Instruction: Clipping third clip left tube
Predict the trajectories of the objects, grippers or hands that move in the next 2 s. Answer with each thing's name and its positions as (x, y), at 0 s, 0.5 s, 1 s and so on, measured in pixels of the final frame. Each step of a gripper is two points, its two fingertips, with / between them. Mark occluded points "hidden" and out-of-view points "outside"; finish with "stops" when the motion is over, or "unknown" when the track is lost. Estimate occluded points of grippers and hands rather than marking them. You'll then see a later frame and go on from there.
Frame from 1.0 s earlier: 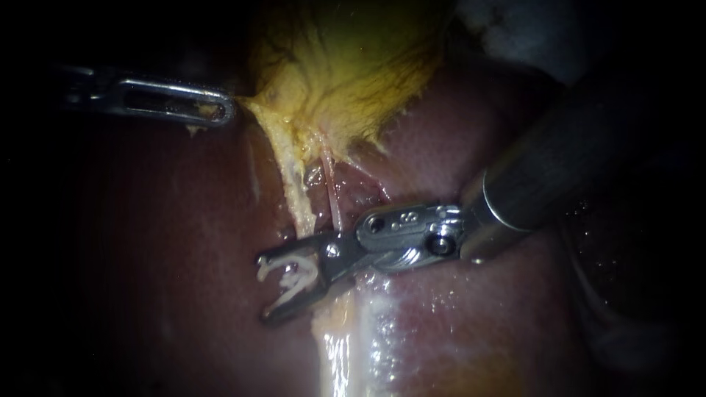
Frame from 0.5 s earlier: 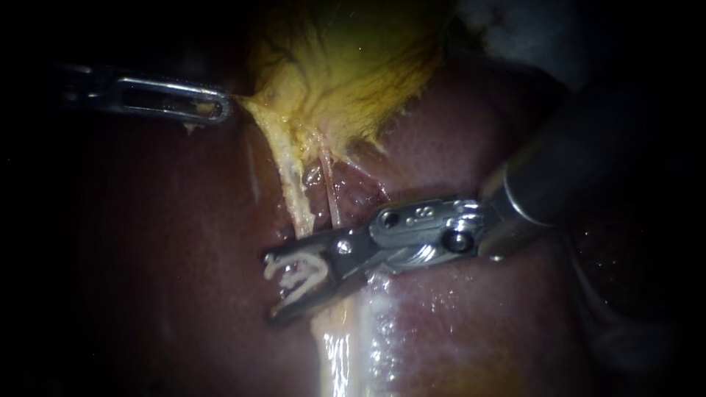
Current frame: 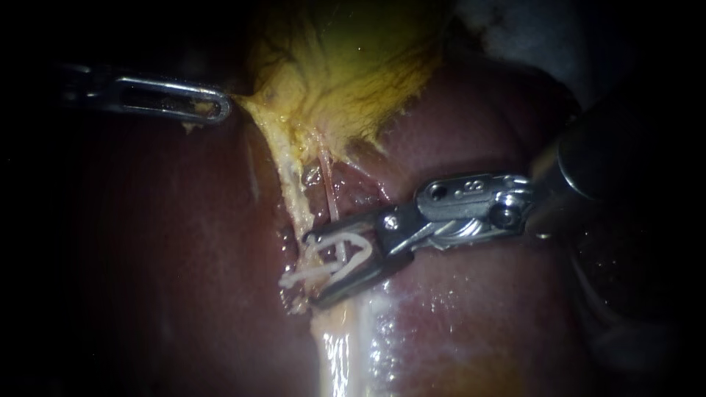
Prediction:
white surgical clip: (342, 258) (360, 239) (343, 240) (308, 243) (295, 221)
right gripper: (304, 238)/(312, 305) (330, 217)/(330, 277) (312, 226)/(315, 272) (275, 229)/(280, 270) (259, 206)/(265, 244)

